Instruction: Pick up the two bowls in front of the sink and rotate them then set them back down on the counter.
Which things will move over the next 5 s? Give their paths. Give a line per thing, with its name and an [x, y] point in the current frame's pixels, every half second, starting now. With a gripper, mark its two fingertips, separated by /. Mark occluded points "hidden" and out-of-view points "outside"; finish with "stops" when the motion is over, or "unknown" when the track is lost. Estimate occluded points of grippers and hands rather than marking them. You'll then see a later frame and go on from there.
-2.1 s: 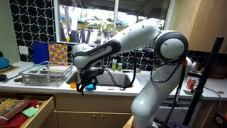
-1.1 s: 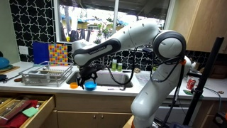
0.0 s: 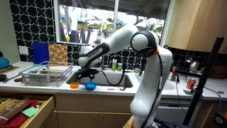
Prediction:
small orange bowl: [74, 85] [74, 85] [74, 85] [74, 85] [74, 85] [74, 85] [75, 85] [75, 85] [74, 84] [74, 80] [76, 72]
blue bowl: [90, 86] [90, 86] [90, 86] [90, 86] [89, 86] [87, 85] [86, 85] [85, 85] [84, 84] [85, 80] [87, 71]
gripper: [90, 82]/[81, 83] [87, 84]/[77, 84] [86, 85]/[77, 84] [85, 85]/[76, 84] [85, 86]/[76, 85] [84, 86]/[77, 85] [82, 86]/[78, 86] [80, 84]/[79, 84] [79, 83]/[78, 83] [79, 80]/[78, 80] [82, 70]/[81, 70]

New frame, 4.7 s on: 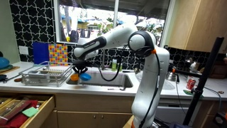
small orange bowl: [74, 77] [77, 69] [76, 68] [75, 67] [75, 68] [79, 71] [84, 73] [84, 74] [85, 75] [86, 77] [87, 78]
blue bowl: [85, 77] [87, 69] [86, 67] [85, 66] [84, 66] [84, 68] [85, 70] [85, 70] [83, 71] [80, 73] [79, 74]
gripper: [80, 76]/[79, 76] [82, 68]/[82, 68] [82, 68]/[82, 68] [80, 66]/[79, 66] [79, 66]/[79, 66] [82, 69]/[81, 69] [85, 71]/[85, 72] [85, 71]/[85, 72] [85, 72]/[85, 72] [85, 75]/[85, 75] [84, 76]/[85, 76]

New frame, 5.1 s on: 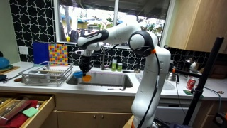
small orange bowl: [87, 78] [87, 79] [87, 81] [88, 83] [88, 85] [89, 86] [90, 86] stops
blue bowl: [79, 74] [78, 76] [78, 78] [78, 80] [78, 82] [80, 83] [81, 84] stops
gripper: [84, 76]/[85, 76] [84, 77]/[85, 77] [84, 79]/[85, 79] [84, 82]/[85, 82] [85, 83]/[85, 83] [86, 84]/[87, 84] [87, 84]/[88, 85] [88, 85]/[88, 85] [88, 85]/[89, 85] [86, 84]/[91, 85] [83, 79]/[91, 81]

